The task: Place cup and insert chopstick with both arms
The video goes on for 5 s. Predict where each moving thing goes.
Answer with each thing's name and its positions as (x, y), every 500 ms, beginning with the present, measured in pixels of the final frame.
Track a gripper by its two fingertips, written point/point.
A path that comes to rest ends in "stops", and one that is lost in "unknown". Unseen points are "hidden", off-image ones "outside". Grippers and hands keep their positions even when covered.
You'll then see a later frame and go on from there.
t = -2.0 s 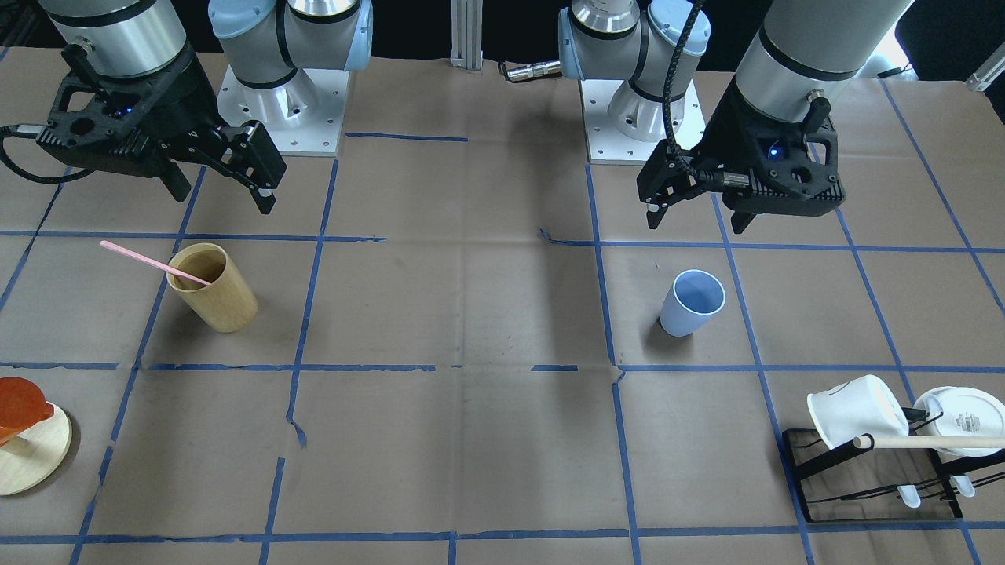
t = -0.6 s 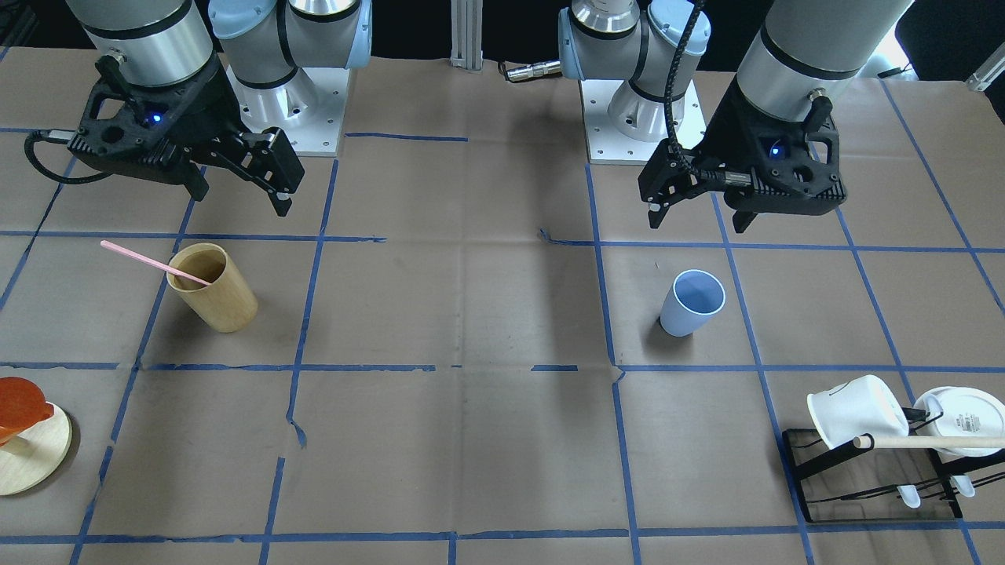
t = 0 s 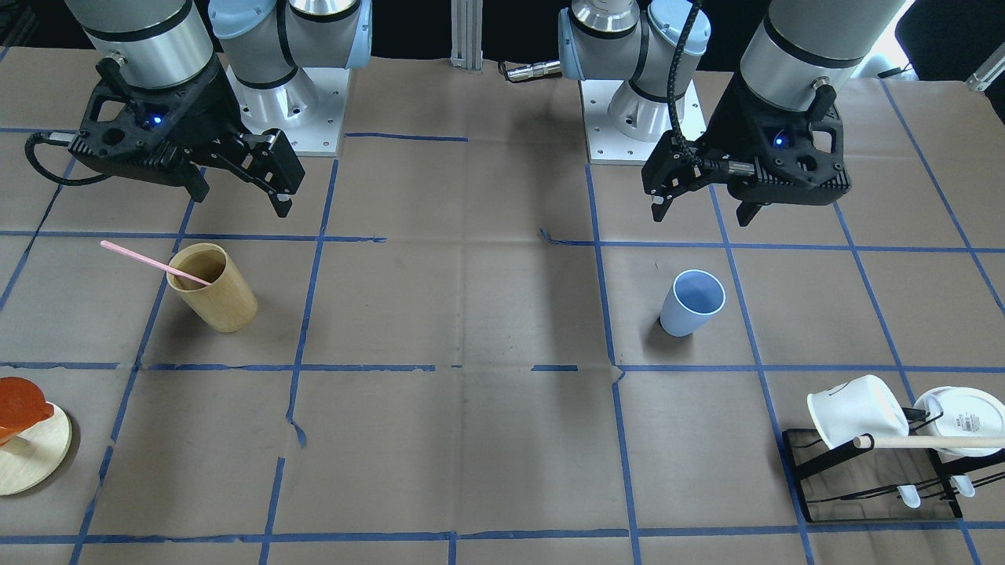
light blue cup: (691, 303) (691, 303) (691, 303) (691, 303) (691, 303) (691, 303) (691, 303) (691, 303) (691, 303) (691, 303) (635, 319)
robot's left gripper: (736, 219)/(659, 215) (736, 220)/(659, 216) (743, 224)/(666, 220) (750, 241)/(678, 240) (754, 254)/(692, 258) (737, 271)/(680, 275) (752, 286)/(697, 290) (748, 284)/(696, 289) (738, 289)/(696, 294) (722, 295)/(708, 296) (697, 308)/(695, 308)
robot's right gripper: (283, 211)/(208, 197) (282, 211)/(207, 197) (282, 211)/(206, 197) (282, 211)/(207, 197) (282, 211)/(206, 197) (283, 212)/(204, 208) (236, 211)/(155, 234) (179, 202)/(117, 251) (151, 202)/(113, 260) (146, 235)/(116, 289) (147, 236)/(118, 289)

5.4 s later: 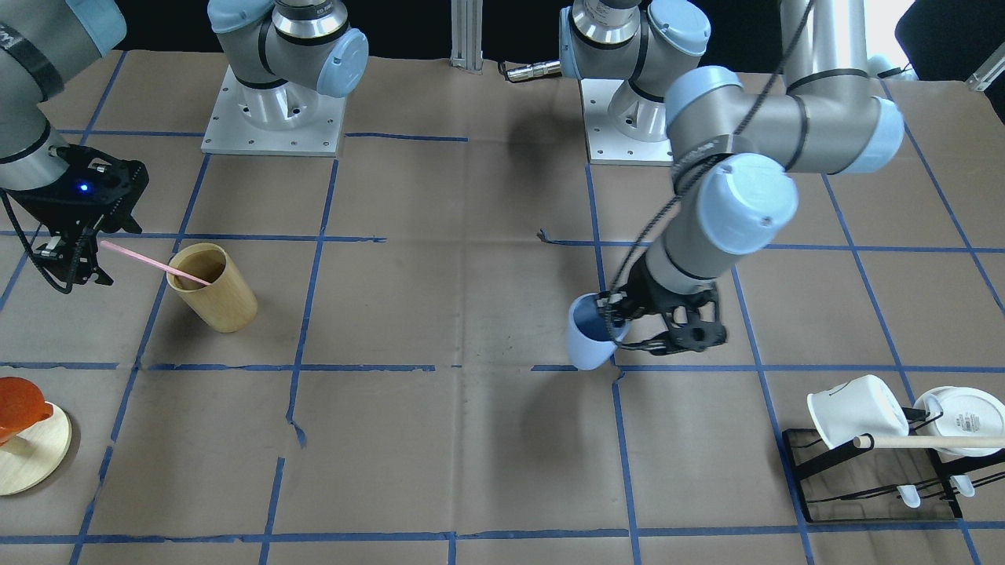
light blue cup: (592, 331) (526, 334) (475, 336) (468, 339) stops
pink chopstick: (163, 267) (163, 267) (164, 268) (164, 275) (163, 279) (157, 276) (150, 273) (164, 269) (220, 262) (287, 267) (364, 280)
tan wooden cup: (214, 287) (214, 287) (213, 290) (211, 300) (210, 308) (214, 312) (218, 315) stops
robot's left gripper: (624, 319)/(621, 319) (533, 315)/(530, 315) (504, 327)/(501, 327) (492, 325)/(487, 326) (502, 322)/(469, 322) (557, 300)/(492, 297) (625, 240)/(555, 236) (701, 212)/(629, 210) (721, 225)/(646, 221) stops
robot's right gripper: (137, 232)/(108, 281) (131, 242)/(112, 271) (131, 237)/(112, 265) (129, 244)/(117, 261) (121, 252)/(118, 257) (114, 253)/(110, 259) (96, 241)/(92, 246) (62, 216)/(56, 222) (115, 203)/(109, 209) (264, 201)/(259, 207) (341, 230)/(338, 236)

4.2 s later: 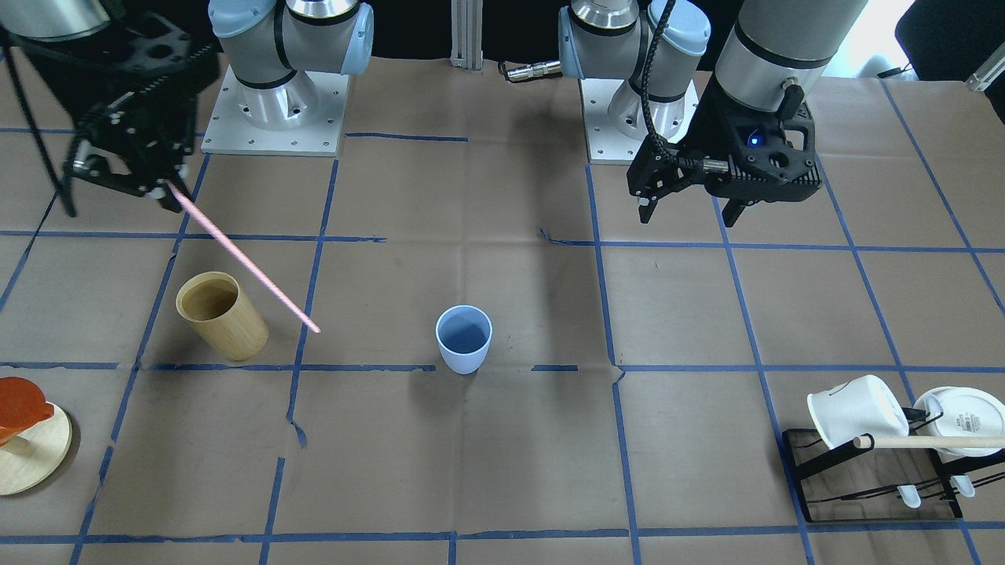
pink chopstick: (243, 259) (320, 272) (397, 286) (424, 292) (425, 300) (425, 310) (430, 323) (433, 333) stops
robot's right gripper: (182, 203)/(176, 209) (304, 208)/(299, 214) (361, 243)/(358, 248) (372, 251)/(369, 257) (370, 252)/(368, 258) (372, 252)/(368, 258) (381, 230)/(358, 279) (380, 226)/(333, 281) (368, 228)/(293, 260) (332, 207)/(249, 216) (308, 190)/(229, 194)

